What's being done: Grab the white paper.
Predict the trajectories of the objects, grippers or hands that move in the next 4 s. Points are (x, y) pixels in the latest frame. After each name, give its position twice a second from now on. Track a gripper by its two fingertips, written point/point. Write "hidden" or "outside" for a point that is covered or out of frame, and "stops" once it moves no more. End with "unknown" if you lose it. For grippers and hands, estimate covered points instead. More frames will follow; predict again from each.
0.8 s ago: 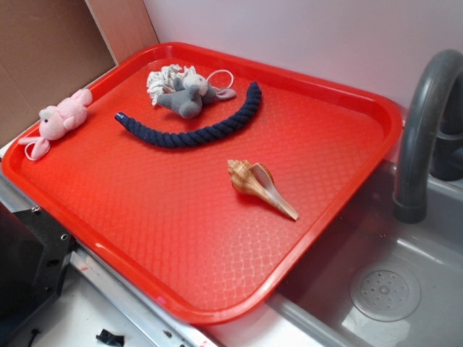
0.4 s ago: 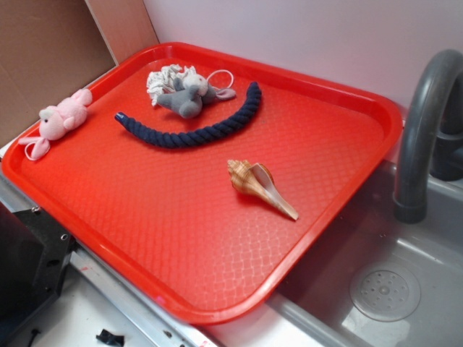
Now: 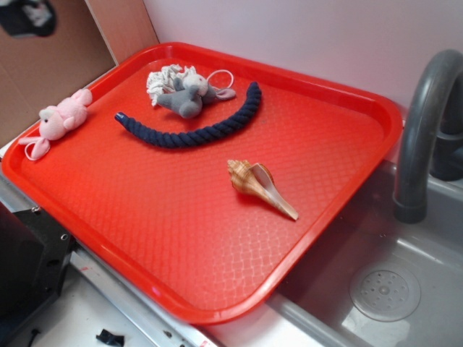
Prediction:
crumpled white paper: (171, 84) (171, 84) (171, 84) (171, 84) (171, 84) (171, 83) (171, 82) (163, 57) (156, 32)
robot's right gripper: outside/(39, 23) (66, 53)/(121, 24) (121, 78)/(161, 45) (147, 87)/(181, 56) (156, 96)/(189, 68) (163, 98)/(195, 73) (169, 95)/(190, 79) (170, 92)/(184, 86) (159, 52)/(174, 49)

